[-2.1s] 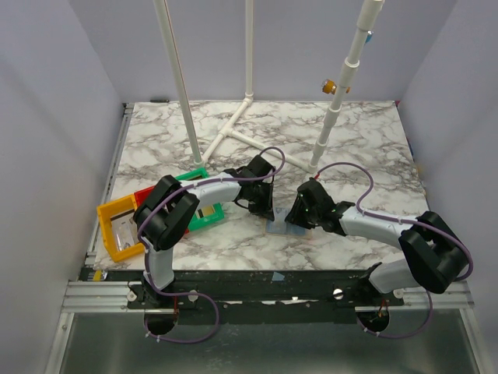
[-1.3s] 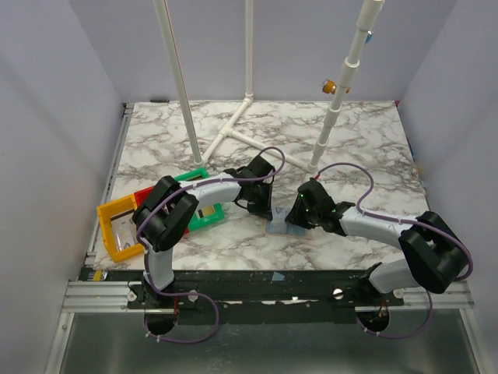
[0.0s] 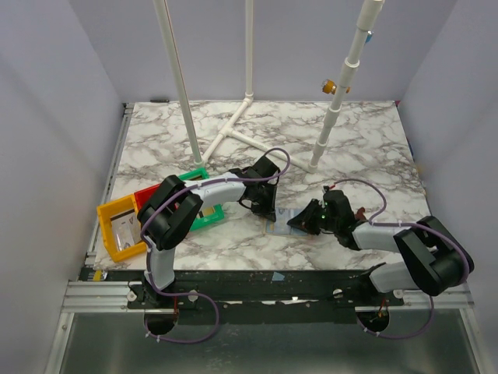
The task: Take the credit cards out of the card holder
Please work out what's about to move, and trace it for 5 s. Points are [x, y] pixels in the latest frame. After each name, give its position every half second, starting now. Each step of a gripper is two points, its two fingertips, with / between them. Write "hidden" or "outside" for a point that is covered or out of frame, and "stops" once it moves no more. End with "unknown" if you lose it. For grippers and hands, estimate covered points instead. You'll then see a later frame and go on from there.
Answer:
silver credit card: [282, 221] [283, 221] [284, 221] [287, 221] [289, 221] [289, 221] [289, 221] [290, 221] [295, 221] [299, 218] [300, 210]
robot's right gripper: [288, 222]/[290, 223] [291, 223]/[291, 223] [292, 222]/[292, 222] [296, 222]/[296, 222] [299, 222]/[299, 222] [296, 222]/[296, 222] [296, 222]/[296, 222] [299, 222]/[299, 222] [304, 222]/[304, 222] [307, 221]/[307, 221] [307, 214]/[307, 214]

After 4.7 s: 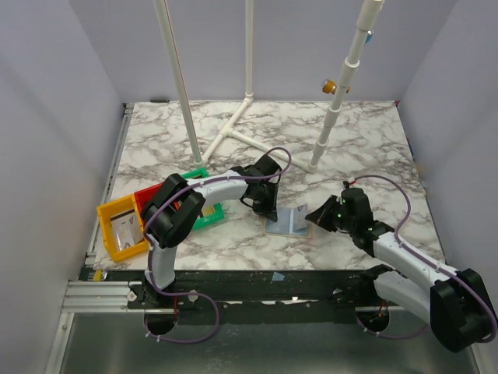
silver credit card: [300, 217] [300, 206] [291, 193] [283, 180] [280, 180] [254, 184] [207, 194] [172, 204] hidden hidden [132, 228]
robot's left gripper: [275, 218]/[275, 218] [267, 208]/[278, 207] [270, 198]/[284, 191] [280, 191]/[287, 183] [283, 185]/[284, 185] [265, 189]/[265, 189] [204, 197]/[204, 197] [164, 205]/[164, 205] [136, 209]/[136, 209] [126, 215]/[126, 214] [126, 219]/[127, 219]
robot's right gripper: [307, 217]/[307, 217] [306, 207]/[306, 207] [299, 189]/[299, 189] [290, 185]/[290, 185] [288, 184]/[290, 186] [289, 181]/[304, 192] [291, 185]/[308, 195] [290, 187]/[308, 196] [292, 193]/[312, 200] stops

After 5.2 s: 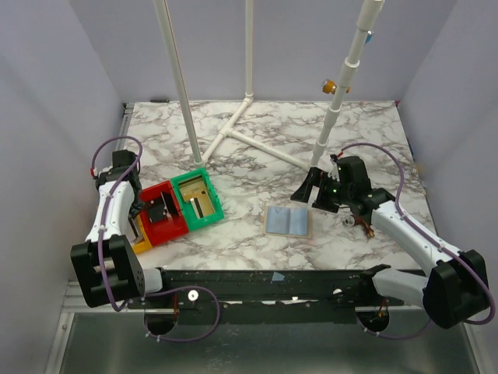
robot's left gripper: [123, 223]/[131, 218] [114, 229]/[138, 212] [131, 208]/[158, 193] [195, 191]/[222, 185] [227, 193]/[251, 189] [229, 192]/[253, 189] [229, 194]/[253, 191] [229, 196]/[253, 193] [230, 197]/[254, 195] [237, 202]/[260, 200] [259, 205]/[274, 204]
robot's right gripper: [292, 197]/[312, 204] [293, 197]/[312, 204] [293, 197]/[313, 204] [292, 198]/[313, 205] [274, 204]/[296, 209] [275, 214]/[283, 215] [276, 220]/[276, 220] [275, 221]/[275, 221] [280, 221]/[280, 221] [288, 222]/[288, 222] [291, 223]/[291, 223]

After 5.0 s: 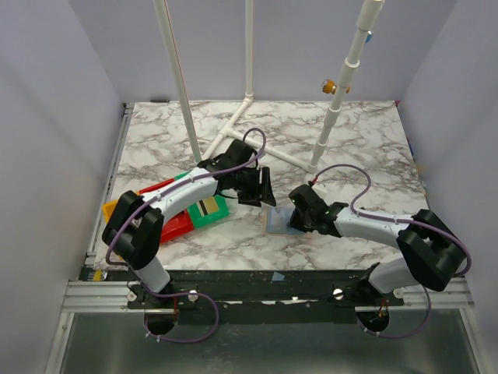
robot's left gripper: [261, 205]/[275, 204] [276, 214]/[276, 214] [280, 221]/[280, 221] [285, 220]/[285, 220] [289, 217]/[289, 217] [294, 217]/[294, 217] [300, 219]/[301, 219] [298, 217]/[298, 217] [281, 201]/[281, 201] [260, 203]/[260, 203] [255, 206]/[256, 206]
robot's right gripper: [291, 223]/[291, 223] [291, 223]/[291, 223] [291, 223]/[291, 223] [294, 223]/[294, 223] [303, 217]/[303, 217] [308, 217]/[308, 217] [310, 216]/[310, 216] [310, 215]/[310, 215] [308, 213]/[308, 213] [302, 213]/[302, 213] [284, 212]/[297, 215]

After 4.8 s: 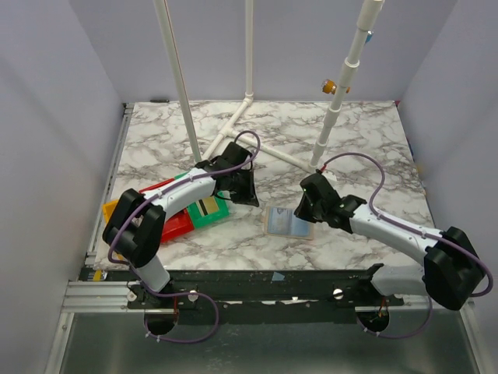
robot's left gripper: [258, 204]/[258, 204] [254, 205]/[254, 204] [252, 205]/[252, 205] [252, 205]/[252, 205] [251, 205]/[252, 205] [251, 205]/[251, 205] [251, 205]/[252, 205] [269, 209]/[269, 209] [273, 217]/[273, 217] stops
robot's right gripper: [296, 212]/[299, 213] [272, 213]/[289, 215] [273, 221]/[288, 221] [272, 222]/[288, 222] [273, 222]/[288, 222] [276, 222]/[286, 222] [280, 222]/[286, 222] [288, 223]/[294, 224] stops

